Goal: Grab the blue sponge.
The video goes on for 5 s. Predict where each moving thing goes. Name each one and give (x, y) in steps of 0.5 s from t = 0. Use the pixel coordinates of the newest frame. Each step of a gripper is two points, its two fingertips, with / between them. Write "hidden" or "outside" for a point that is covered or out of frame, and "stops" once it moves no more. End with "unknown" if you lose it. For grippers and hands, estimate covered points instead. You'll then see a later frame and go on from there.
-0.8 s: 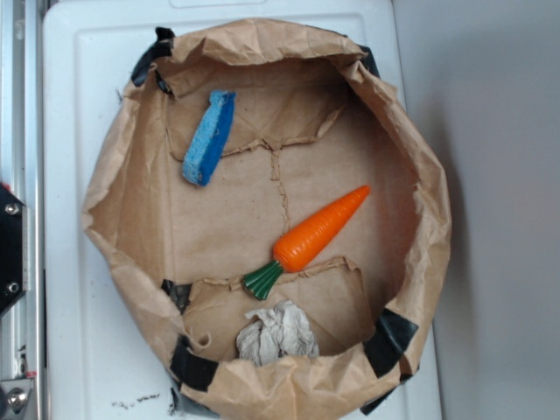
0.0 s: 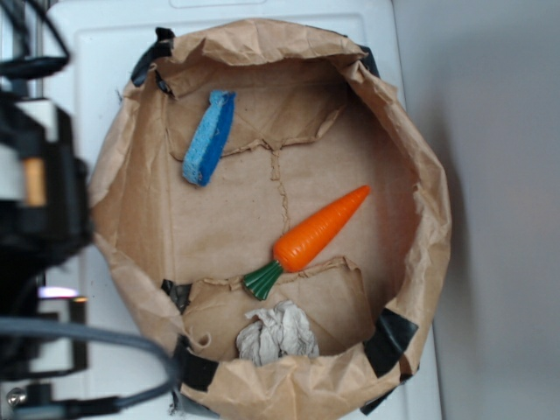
black robot gripper: (66, 366)/(66, 304) (103, 314)/(116, 266) (140, 262)/(167, 228) (179, 220)/(216, 197) (232, 217)/(262, 195) (284, 215)/(308, 193) (276, 204)/(299, 183) (253, 192)/(275, 172) (234, 194)/(256, 175) (216, 200)/(239, 180) (202, 196)/(227, 176)

